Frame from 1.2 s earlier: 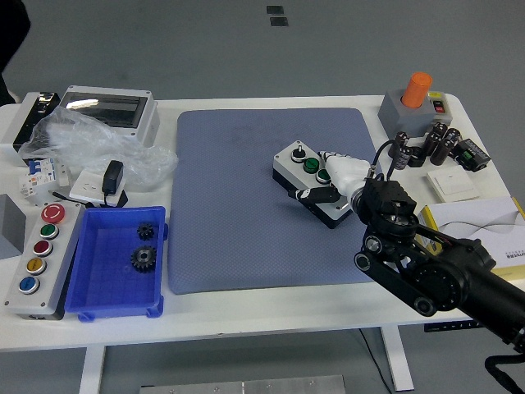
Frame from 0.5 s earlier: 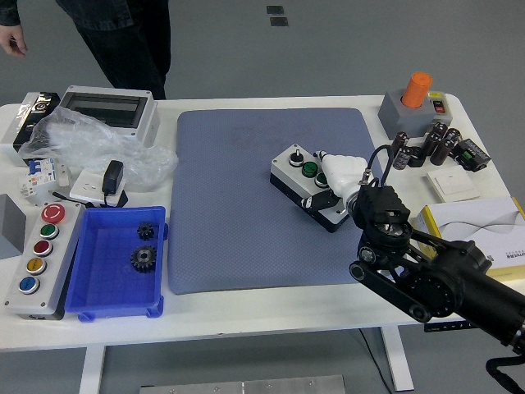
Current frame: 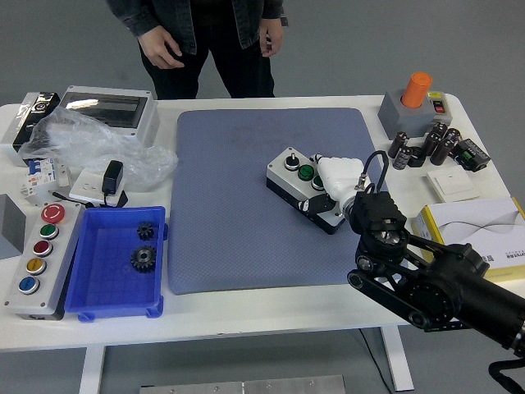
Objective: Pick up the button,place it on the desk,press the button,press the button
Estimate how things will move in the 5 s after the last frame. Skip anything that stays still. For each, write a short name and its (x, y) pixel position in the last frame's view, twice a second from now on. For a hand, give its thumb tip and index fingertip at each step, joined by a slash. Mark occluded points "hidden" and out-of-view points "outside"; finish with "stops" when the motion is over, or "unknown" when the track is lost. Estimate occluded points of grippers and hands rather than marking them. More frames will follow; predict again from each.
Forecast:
grey push-button box: (309, 190) (308, 183) (281, 178) (266, 204) (272, 214) (278, 211) (282, 212) stops
white five-fingered robot hand: (299, 206)/(312, 158) (299, 201)/(311, 150) (283, 203)/(273, 145) (275, 230)/(248, 177) (281, 237)/(253, 188) (285, 234)/(260, 185) (288, 234)/(264, 185) (291, 233)/(267, 184) (292, 232)/(268, 184) (292, 231)/(269, 183) (289, 229)/(267, 171)
human hand on the left: (180, 54)/(182, 66) (183, 43)/(183, 48) (180, 68)/(178, 75) (180, 75)/(178, 81) stops
human hand on the right: (263, 51)/(266, 57) (349, 64)/(350, 69) (311, 69)/(313, 74) stops

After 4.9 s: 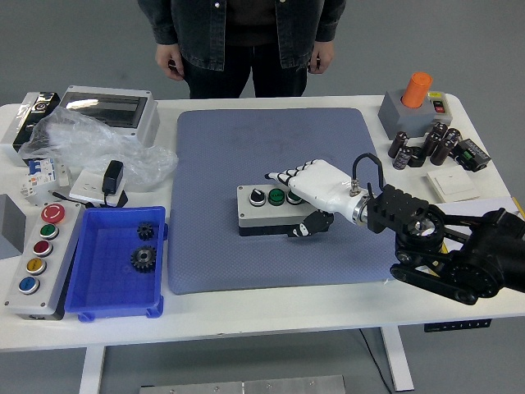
white five-fingered robot hand: (289, 232)/(266, 176) (290, 217)/(272, 153) (325, 196)/(324, 122) (335, 211)/(320, 168) (336, 211)/(315, 187) (332, 217)/(313, 194) (332, 211)/(312, 185) (332, 181)/(313, 153) (320, 175)/(328, 125) (323, 162)/(348, 104) (345, 136)/(371, 86)
human hand on the left: (183, 74)/(180, 80) (181, 71)/(179, 78) (183, 71)/(181, 79) (183, 71)/(181, 78) (183, 72)/(181, 79) (168, 53)/(166, 59) (145, 25)/(143, 30) outside outside outside outside
human hand on the right: (312, 70)/(313, 75) (313, 70)/(314, 75) (312, 71)/(313, 76) (311, 71)/(312, 76) (311, 71)/(312, 76) (297, 74)/(301, 79) (176, 70)/(185, 76) (25, 60)/(36, 66) outside outside outside

